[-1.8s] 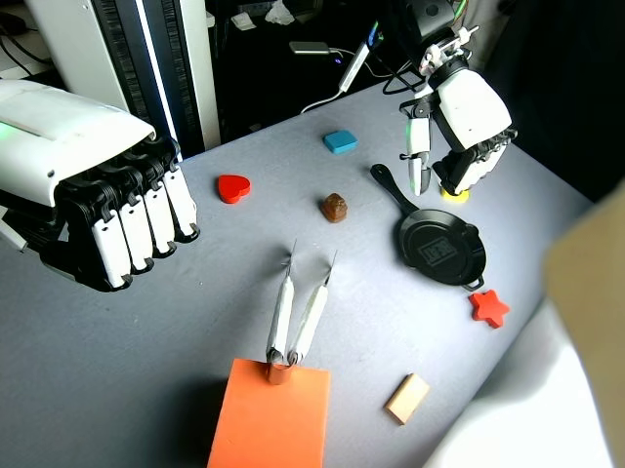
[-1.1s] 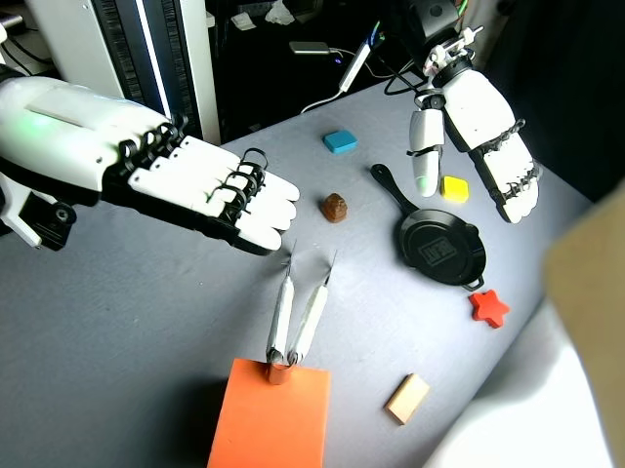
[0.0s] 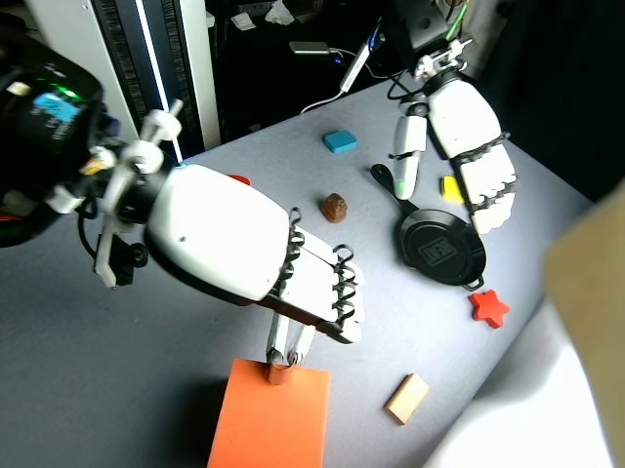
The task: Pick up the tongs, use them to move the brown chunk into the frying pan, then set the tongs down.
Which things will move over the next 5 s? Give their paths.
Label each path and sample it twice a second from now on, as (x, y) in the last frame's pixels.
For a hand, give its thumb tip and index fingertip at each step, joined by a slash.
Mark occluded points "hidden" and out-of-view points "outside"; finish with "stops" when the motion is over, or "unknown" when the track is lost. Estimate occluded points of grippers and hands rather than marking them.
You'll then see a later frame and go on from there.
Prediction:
metal tongs with white handles: (297, 314) (297, 314) (297, 314) (297, 314) (297, 314) (297, 314) (296, 314) (292, 312) (288, 309) (292, 306) (298, 298)
left robot hand: (266, 255)/(359, 281) (269, 275)/(363, 304) (261, 288)/(367, 317) (253, 302)/(370, 331) (250, 311)/(367, 340) (251, 319)/(362, 348) (258, 323)/(355, 352) (263, 328)/(339, 355) (264, 330)/(325, 354) (268, 330)/(320, 352) (274, 326)/(318, 348)

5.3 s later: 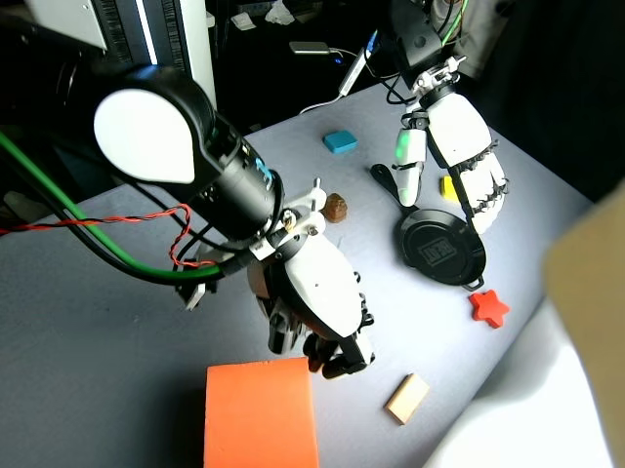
metal tongs with white handles: (302, 291) (284, 252) (278, 235) (283, 228) (288, 222) (290, 220) (291, 220) (289, 224) (286, 228) (288, 229) (292, 227)
left robot hand: (278, 320)/(316, 343) (260, 280)/(298, 312) (255, 265)/(290, 292) (259, 255)/(293, 282) (263, 246)/(295, 272) (265, 243)/(297, 268) (266, 244)/(297, 268) (263, 250)/(294, 272) (260, 256)/(292, 276) (262, 257)/(293, 277) (267, 254)/(297, 275)
right robot hand: (407, 205)/(481, 232) (409, 205)/(481, 232) (431, 208)/(503, 230) (437, 208)/(508, 229) stops

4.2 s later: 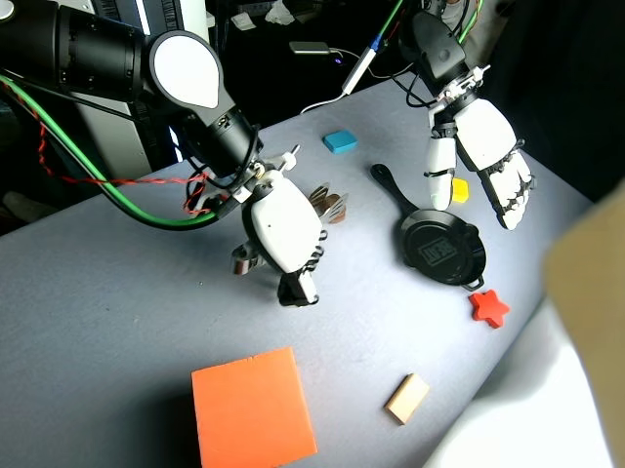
metal tongs with white handles: (285, 230) (290, 228) (294, 226) (299, 224) (296, 224) (291, 224) (287, 221) (294, 220) stops
left robot hand: (259, 258)/(291, 278) (264, 255)/(295, 276) (269, 253)/(299, 274) (273, 250)/(303, 272) (270, 250)/(300, 272) (264, 249)/(295, 272) (260, 245)/(290, 269) (267, 243)/(296, 266) (269, 245)/(289, 270) (269, 245)/(277, 271) (268, 239)/(269, 259)

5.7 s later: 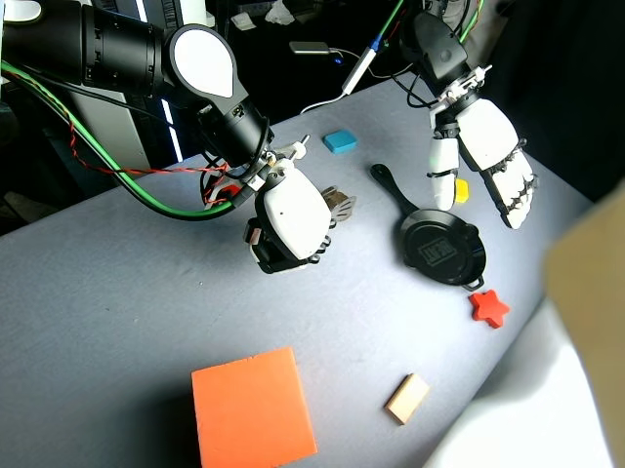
metal tongs with white handles: (299, 219) (301, 218) (341, 236) (391, 249) (407, 259) (404, 264) (402, 268) (409, 267) (420, 255) (378, 246) (322, 237)
brown chunk: (337, 205) (338, 205) (383, 219) (416, 225) hidden hidden (431, 251) hidden hidden hidden (431, 252)
left robot hand: (270, 234)/(266, 246) (272, 232)/(269, 244) (306, 255)/(303, 267) (361, 271)/(360, 283) (384, 281)/(384, 294) (381, 286)/(382, 302) (380, 289)/(378, 311) (387, 290)/(386, 318) (396, 279)/(400, 308) (356, 269)/(374, 295) (303, 261)/(337, 283)
right robot hand: (443, 209)/(514, 227) (443, 209)/(514, 227) (468, 209)/(538, 223) (485, 206)/(553, 216) (489, 205)/(557, 212) (488, 204)/(555, 212) (487, 204)/(554, 212) (487, 204)/(554, 212) (488, 204)/(554, 212) (467, 209)/(534, 223) (439, 215)/(509, 237)

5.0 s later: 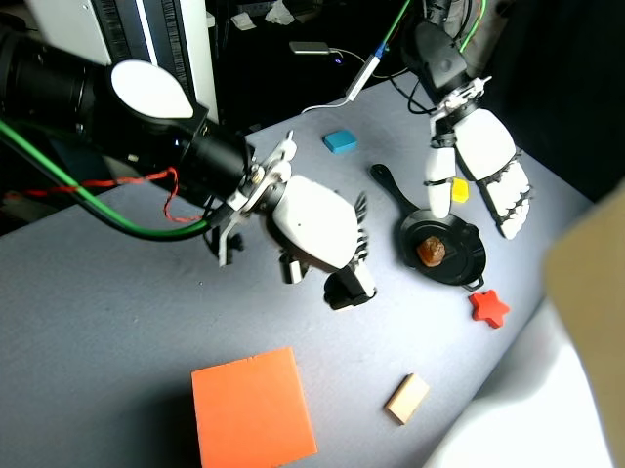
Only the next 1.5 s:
metal tongs with white handles: (322, 237) (316, 246) (314, 254) (312, 254)
left robot hand: (303, 261)/(337, 283) (299, 266)/(340, 285) (287, 269)/(362, 278) (273, 263)/(352, 273)
right robot hand: (439, 215)/(509, 237) (424, 219)/(493, 244) (412, 221)/(482, 249) (413, 221)/(482, 249)

